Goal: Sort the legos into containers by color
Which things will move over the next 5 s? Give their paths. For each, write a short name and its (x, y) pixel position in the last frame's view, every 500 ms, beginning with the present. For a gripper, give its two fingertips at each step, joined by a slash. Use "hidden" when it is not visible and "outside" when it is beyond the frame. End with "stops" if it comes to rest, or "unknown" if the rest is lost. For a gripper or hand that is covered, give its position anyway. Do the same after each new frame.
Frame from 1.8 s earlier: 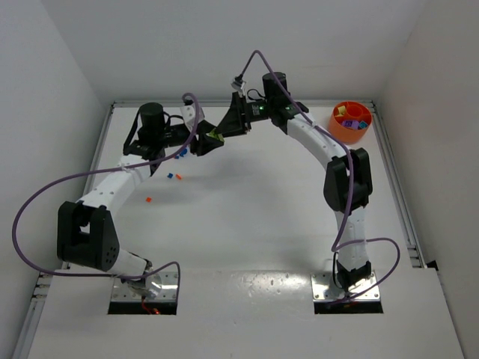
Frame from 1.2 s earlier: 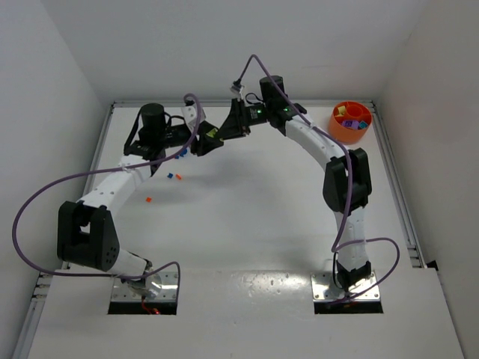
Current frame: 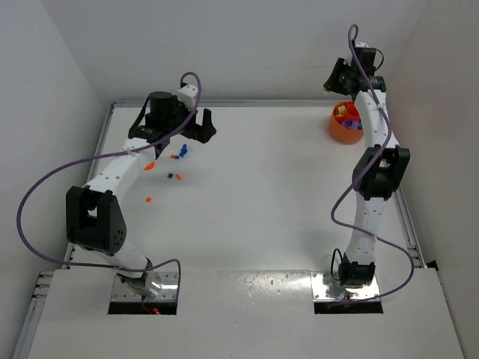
lime green lego brick: (328, 89) (335, 101) (340, 104) (340, 109) stops
robot's left gripper: (194, 120)/(215, 130) (192, 119)/(213, 129) (193, 119)/(213, 129) (193, 120)/(214, 130) (194, 122)/(214, 131) (194, 124)/(215, 133) (193, 126)/(214, 136) (171, 130)/(193, 137) (166, 136)/(187, 142) stops
robot's right gripper: (327, 85)/(332, 86) (338, 95)/(342, 96) (343, 97)/(348, 98) (342, 103)/(347, 104) (341, 102)/(349, 104) (341, 99)/(349, 100) (353, 77)/(379, 79) (326, 116)/(347, 113) (353, 108)/(374, 109) (342, 114)/(363, 119) (341, 118)/(361, 123)

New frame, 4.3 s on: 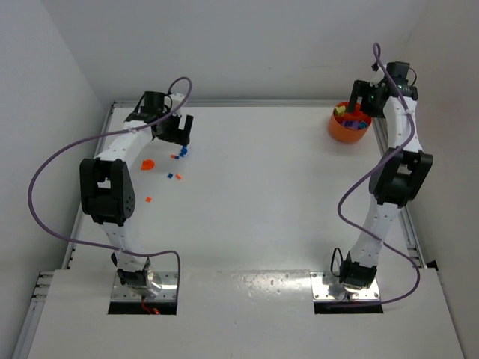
robot's left gripper: (166, 135)/(188, 141) (167, 135)/(188, 141) (167, 136)/(189, 142) (167, 136)/(189, 142) (168, 136)/(189, 142) (170, 138)/(191, 144) (172, 139)/(193, 144) stops
robot's right gripper: (349, 111)/(369, 115) (340, 116)/(361, 121) (340, 120)/(361, 126) (338, 122)/(358, 128) (334, 121)/(354, 128) (330, 121)/(349, 128) (331, 118)/(350, 125) (335, 115)/(355, 122) (346, 107)/(368, 112) (349, 105)/(371, 110) (344, 112)/(365, 117)

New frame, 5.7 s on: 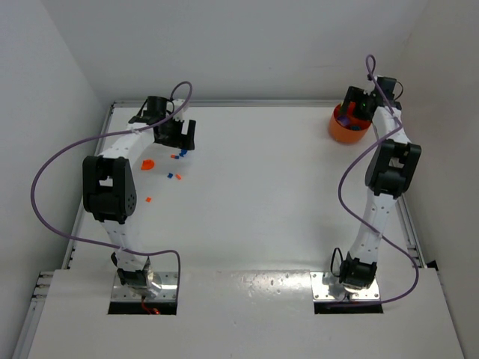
lime green lego brick: (344, 105) hidden hidden hidden hidden hidden hidden hidden hidden hidden (354, 108)
blue arch lego: (183, 150) (183, 150) (183, 150) (183, 150) (183, 150) (183, 150) (183, 150) (183, 150) (184, 150) (198, 149) (218, 149)
robot's left gripper: (172, 142)/(193, 147) (173, 142)/(194, 147) (174, 142)/(194, 147) (177, 144)/(196, 149) (152, 140)/(175, 143) (151, 151)/(167, 155) (175, 150)/(190, 154) (177, 148)/(189, 151) (182, 151)/(185, 151) (193, 151)/(195, 151) (215, 153)/(215, 153)
robot's right gripper: (341, 112)/(361, 117) (338, 118)/(357, 125) (337, 117)/(356, 125) (329, 122)/(348, 128) (309, 112)/(329, 109) (286, 130)/(305, 121) (287, 130)/(307, 122) (287, 129)/(307, 122) (287, 129)/(307, 122) (276, 134)/(291, 127) (260, 128)/(266, 123)

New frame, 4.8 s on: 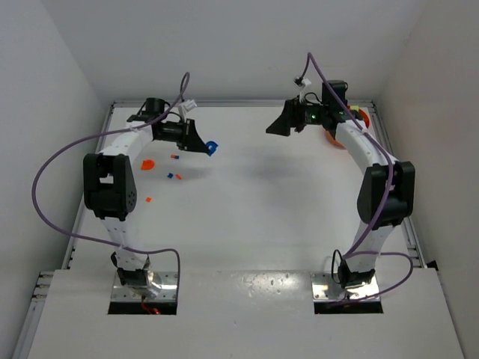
blue arch lego: (211, 148) (228, 152) (235, 154) (237, 155) (259, 152) (320, 141) (364, 132) (361, 131) (358, 130) stops
robot's left gripper: (208, 150)/(209, 150) (225, 154)/(225, 154) (232, 155)/(232, 155) (231, 155)/(231, 155) (222, 149)/(230, 154) (178, 123)/(196, 123) (158, 114)/(182, 115) (161, 117)/(184, 118) (161, 119)/(184, 120) (162, 121)/(183, 124) (144, 147)/(162, 149)
robot's right gripper: (267, 130)/(276, 125) (245, 140)/(248, 137) (236, 147)/(238, 145) (236, 153)/(236, 153) (259, 143)/(260, 143) (362, 124)/(363, 125) (370, 125)/(371, 126) (368, 120)/(369, 121) (359, 123)/(367, 129) (347, 109)/(367, 116) (344, 130)/(366, 131)

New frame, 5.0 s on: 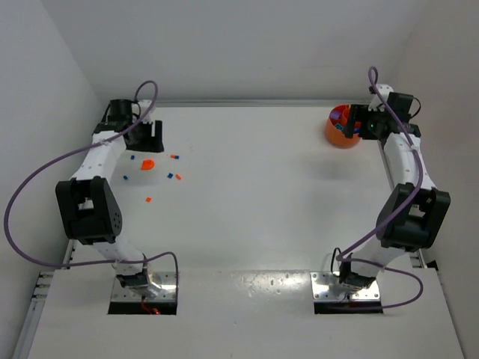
tiny blue lego: (132, 157) (132, 157) (132, 157) (132, 157) (132, 157) hidden hidden hidden hidden (231, 142) (231, 145)
robot's left gripper: (144, 147)/(162, 149) (124, 149)/(139, 148) (126, 152)/(135, 152) (129, 157)/(137, 157) (129, 158)/(136, 158) (129, 158)/(133, 158) (134, 158)/(136, 158) (181, 124)/(182, 124) (225, 142)/(225, 142) (230, 142)/(230, 141) (230, 145)/(230, 145)
robot's right gripper: (344, 130)/(366, 131) (329, 142)/(350, 142) (323, 141)/(343, 141) (321, 140)/(340, 141) (320, 141)/(339, 141) (319, 142)/(338, 141) (316, 144)/(333, 142) (292, 143)/(301, 137) (258, 142)/(262, 133) (238, 153)/(240, 142) (234, 155)/(236, 144)

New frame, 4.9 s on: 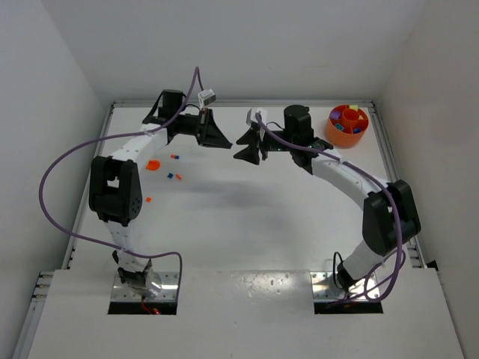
robot's left gripper: (230, 146)/(230, 145) (230, 146)/(230, 145) (232, 146)/(231, 145) (232, 146)/(232, 145) (228, 145)/(229, 142) (202, 120)/(209, 121) (187, 103)/(208, 107) (185, 104)/(207, 108) (186, 107)/(208, 110) (185, 107)/(207, 110) (180, 110)/(202, 112)
robot's right gripper: (234, 155)/(236, 144) (232, 155)/(234, 143) (231, 152)/(232, 143) (231, 148)/(232, 145) (236, 146)/(236, 144) (306, 137)/(309, 136) (356, 127)/(358, 127) (360, 130)/(363, 130) (363, 125)/(366, 125) (360, 122)/(366, 122) (355, 123)/(364, 123)

